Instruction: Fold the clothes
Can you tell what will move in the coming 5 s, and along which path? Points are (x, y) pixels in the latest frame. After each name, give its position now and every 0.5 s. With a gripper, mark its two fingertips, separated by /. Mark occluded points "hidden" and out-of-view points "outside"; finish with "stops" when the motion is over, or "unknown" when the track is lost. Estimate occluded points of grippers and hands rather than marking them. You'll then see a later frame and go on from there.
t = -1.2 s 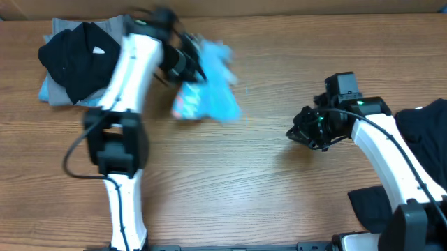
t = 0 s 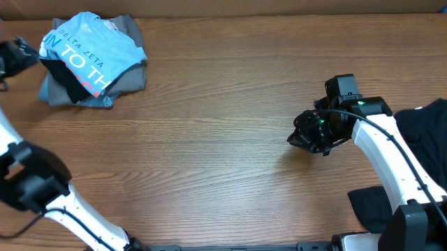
robot's left gripper: (8, 73)/(37, 54) (73, 32)/(74, 32) (124, 43)/(133, 44) (63, 98)/(121, 98) (39, 127)/(104, 124) (41, 124)/(105, 121) (42, 125)/(106, 122) (42, 125)/(106, 121) (42, 125)/(106, 121) (42, 125)/(106, 121) (34, 115)/(98, 108)
robot's right gripper: (288, 140)/(290, 142) (292, 119)/(295, 120) (317, 87)/(339, 84) (321, 96)/(359, 88) (318, 108)/(354, 102) (318, 125)/(355, 123) (320, 134)/(363, 122) (305, 148)/(343, 134) (303, 151)/(338, 138) stops

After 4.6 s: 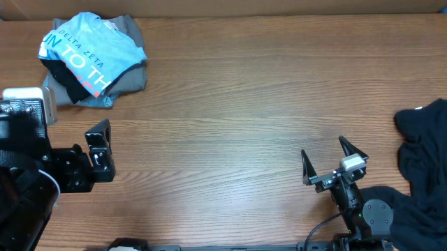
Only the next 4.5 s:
robot's left gripper: (42, 125)/(106, 121) (25, 101)/(90, 92) (60, 116)/(112, 107) (89, 148)/(131, 140) (105, 150)/(142, 144) stops

